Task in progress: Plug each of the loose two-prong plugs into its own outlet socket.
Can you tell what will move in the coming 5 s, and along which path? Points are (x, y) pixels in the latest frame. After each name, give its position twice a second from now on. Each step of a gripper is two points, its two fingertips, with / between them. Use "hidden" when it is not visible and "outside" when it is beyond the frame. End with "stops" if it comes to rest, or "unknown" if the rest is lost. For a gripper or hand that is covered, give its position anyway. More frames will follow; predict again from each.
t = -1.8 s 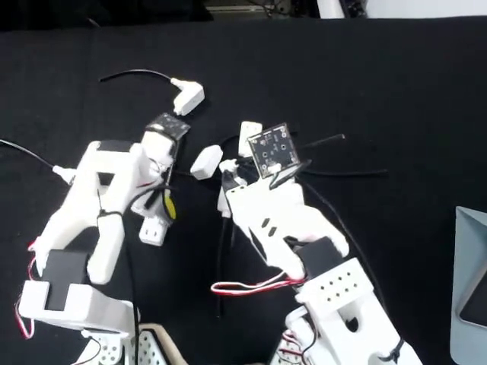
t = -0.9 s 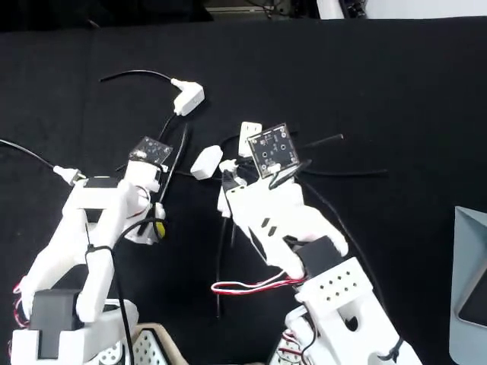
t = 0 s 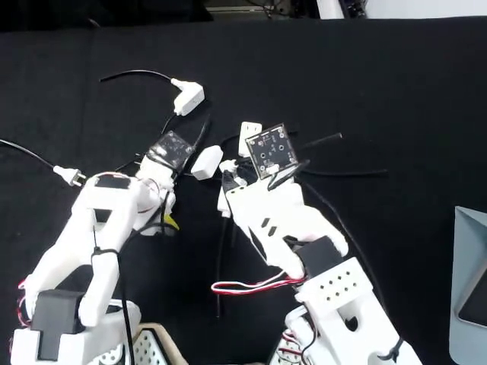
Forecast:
white outlet socket with black cord: (158, 207) (158, 207) (158, 207) (158, 207) (158, 207) (158, 207) (157, 206) (154, 203) (176, 170) (204, 128) (213, 114)
white two-prong plug with black cord: (230, 167) (208, 174) (177, 187) (158, 198) (154, 201) (154, 201) (151, 202) (146, 202) (169, 165) (198, 119) (209, 105)
left gripper: (178, 229)/(143, 216) (136, 188)/(105, 190) (101, 197)/(73, 207) (94, 198)/(67, 210) stops
right gripper: (225, 171)/(236, 167) (207, 182)/(217, 175) (171, 194)/(180, 187) (152, 208)/(160, 198) (149, 211)/(157, 201) (149, 212)/(157, 202) (147, 212)/(155, 202) (144, 210)/(151, 200) (166, 173)/(174, 165) (195, 126)/(204, 120) (210, 115)/(223, 109)

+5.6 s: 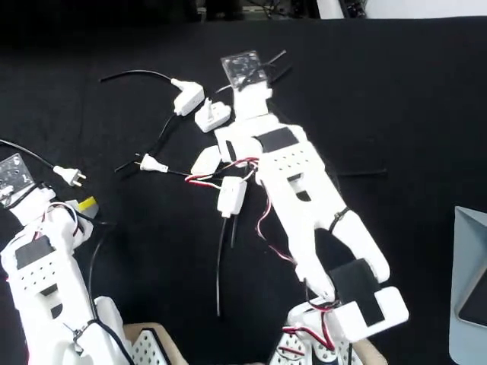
white two-prong plug with black cord: hidden (281, 159) hidden hidden (280, 160) (278, 162) (276, 169) (281, 188) (294, 193) (299, 195) (300, 197)
right gripper: (222, 129)/(244, 122) (207, 156)/(230, 150) (258, 144)/(280, 143) (273, 147)/(293, 154) (285, 151)/(301, 162) (291, 156)/(301, 167) (295, 161)/(302, 170) (293, 166)/(302, 171) (294, 172)/(304, 174) (293, 180)/(308, 180) (291, 190)/(312, 188)

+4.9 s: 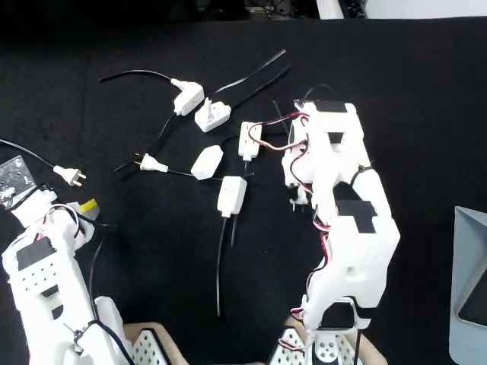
white two-prong plug with black cord: (300, 196) (301, 198) (299, 200) (298, 202) (291, 188) (279, 165) (280, 147) (304, 140) (323, 138) stops
white outlet socket with black cord: (206, 162) (206, 162) (206, 162) (206, 162) (206, 162) (206, 162) (206, 162) (206, 162) (206, 162) (201, 158) (189, 148)
left gripper: (95, 201)/(68, 213) (95, 201)/(68, 213) (95, 201)/(68, 213) (95, 201)/(68, 213) (102, 196)/(74, 208) (113, 189)/(83, 200) (120, 180)/(88, 186) (152, 171)/(120, 171) (209, 167)/(179, 162) (214, 160)/(189, 154) (202, 151)/(182, 144)
right gripper: (291, 190)/(313, 189) (292, 189)/(310, 188) (293, 191)/(308, 189) (293, 192)/(306, 191) (286, 182)/(297, 181) (274, 166)/(285, 164) (273, 151)/(285, 151) (296, 142)/(307, 147) (314, 139)/(326, 145) stops

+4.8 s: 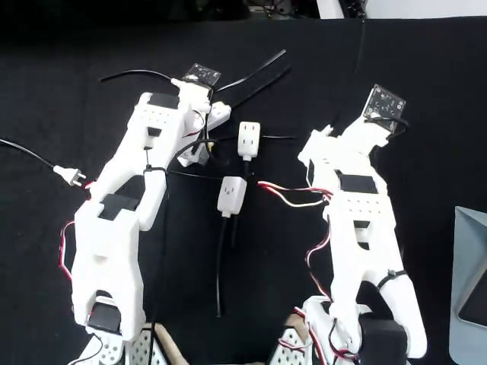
white outlet socket with black cord: (194, 152) (182, 154) (167, 201) (160, 215) (157, 218) (156, 230) (157, 228) (157, 228) (157, 228) (164, 212) (146, 217)
left gripper: (207, 156)/(187, 149) (195, 155)/(174, 149) (181, 201)/(160, 197) (161, 217)/(146, 221) (148, 207)/(138, 219) (157, 215)/(144, 229) (155, 216)/(143, 230) (158, 232)/(146, 226) (161, 249)/(150, 222) (163, 224)/(154, 206) (154, 224)/(139, 211)

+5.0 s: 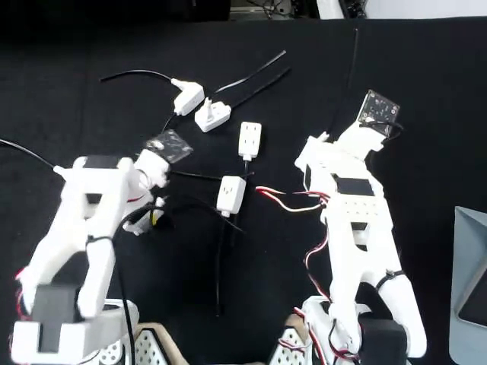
white two-prong plug with black cord: (320, 143) (320, 143) (300, 145) (251, 158) (202, 204) (189, 224) (187, 227) (163, 214) (130, 225) (126, 229) hidden
white outlet socket with black cord: (146, 217) (142, 227) (143, 233) (141, 233) (141, 233) hidden hidden (141, 233) (141, 233) hidden hidden
left gripper: (154, 224)/(139, 211) (155, 229)/(135, 220) (157, 234)/(127, 223) (132, 198)/(100, 204) (140, 181)/(101, 187) (172, 196)/(123, 196) (168, 195)/(114, 200) (67, 192)/(23, 216) (67, 207)/(30, 228) (59, 205)/(24, 227) (59, 205)/(24, 227)
right gripper: (311, 144)/(323, 151) (311, 144)/(323, 151) (293, 149)/(304, 152) (245, 166)/(257, 161) (197, 214)/(210, 205) (184, 233)/(195, 223) (182, 235)/(193, 225) (158, 221)/(168, 211) (126, 232)/(134, 222) (124, 235)/(132, 225) (126, 236)/(133, 227)

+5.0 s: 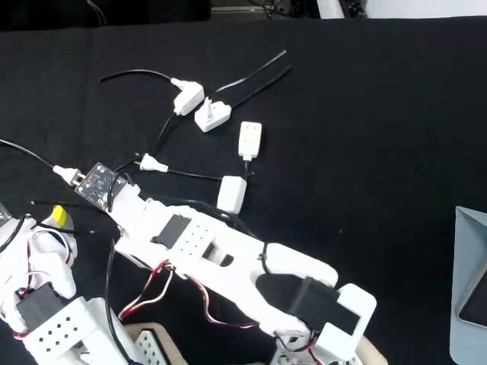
white outlet socket with black cord: (212, 117) (212, 117) (212, 117) (212, 117) (212, 111) (212, 106) stops
white two-prong plug with black cord: (208, 108) (208, 108) (208, 108) (208, 108) (202, 98) (197, 92) stops
white two-prong plug with black cord: hidden hidden hidden (146, 154) (145, 134) hidden hidden (134, 111) stops
white outlet socket with black cord: hidden hidden hidden hidden (164, 114) (159, 111) (154, 107) stops
white two-prong plug with black cord: (152, 164) (152, 164) (152, 164) (152, 164) (152, 164) hidden hidden (139, 175) (146, 191) (163, 215) (169, 221)
white outlet socket with black cord: (231, 196) (231, 196) (231, 196) hidden (231, 196) hidden hidden (220, 235) stops
right gripper: (126, 236)/(133, 227) (133, 245)/(140, 234) (133, 240)/(140, 230) (141, 183)/(149, 173) (146, 140)/(154, 130) (144, 148)/(156, 135) (141, 173)/(157, 159) (141, 181)/(153, 169) (151, 199)/(158, 189) (168, 220)/(172, 210) (171, 225)/(178, 217)

